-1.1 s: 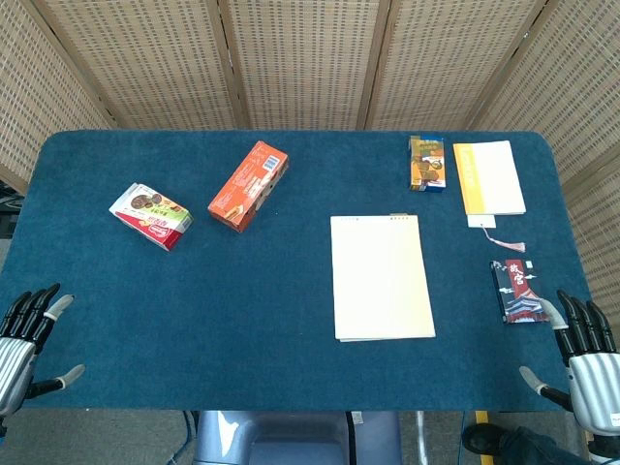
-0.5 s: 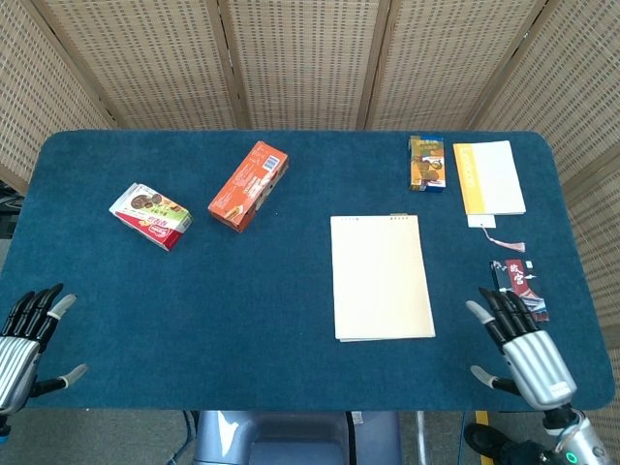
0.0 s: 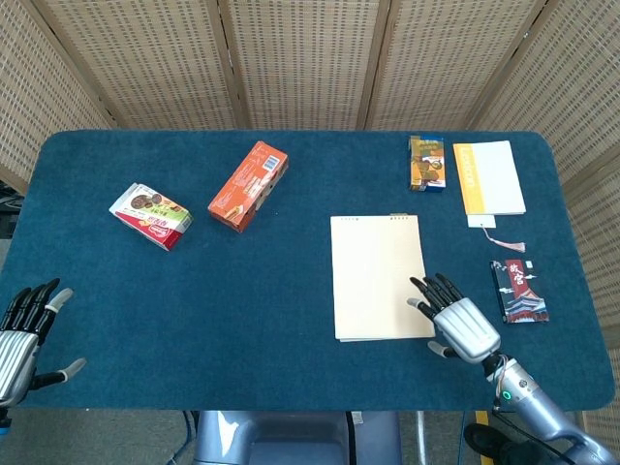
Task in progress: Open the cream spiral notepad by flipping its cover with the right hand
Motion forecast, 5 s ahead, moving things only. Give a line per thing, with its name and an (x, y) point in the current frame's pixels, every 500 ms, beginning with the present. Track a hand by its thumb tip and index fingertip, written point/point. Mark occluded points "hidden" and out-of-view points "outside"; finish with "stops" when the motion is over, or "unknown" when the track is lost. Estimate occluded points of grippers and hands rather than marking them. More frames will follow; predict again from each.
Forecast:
cream spiral notepad: (381, 278) (381, 278) (381, 278) (378, 274) (375, 271) (369, 260) (366, 256) (365, 254) (367, 256) (369, 274) (369, 314)
right robot hand: (429, 343)/(409, 300) (421, 344)/(396, 307) (416, 341)/(391, 306) (411, 334)/(391, 301) (407, 330)/(392, 301) (403, 317)/(388, 289) (398, 307)/(382, 279) (394, 301)/(377, 272) (397, 299)/(381, 273) (399, 319)/(383, 294) (400, 361)/(383, 345)

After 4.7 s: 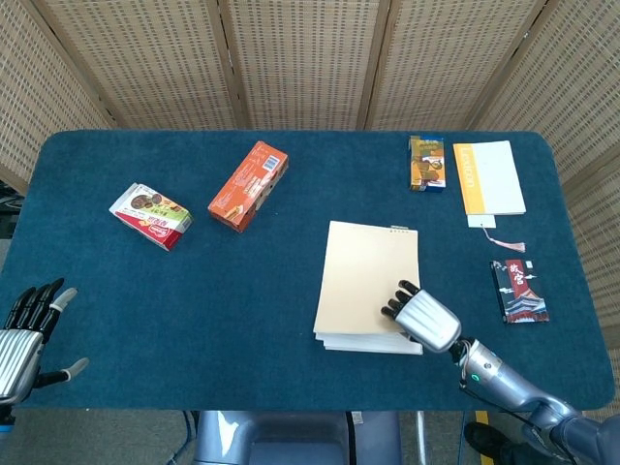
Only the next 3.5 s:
cream spiral notepad: (370, 289) (369, 331) (373, 352) (372, 355) (386, 314) (391, 304) stops
left robot hand: (87, 359)/(76, 290) (89, 361)/(78, 292) (90, 361)/(79, 292) (89, 358)/(77, 289) (88, 352)/(77, 282) (93, 346)/(83, 277) (98, 345)/(88, 276) (99, 348)/(90, 279)
right robot hand: (400, 332)/(382, 310) (399, 380)/(384, 368) (406, 399)/(391, 391) (419, 341)/(402, 309) (446, 260)/(445, 218) (450, 231)/(465, 182) (459, 233)/(483, 176) (474, 251)/(499, 186)

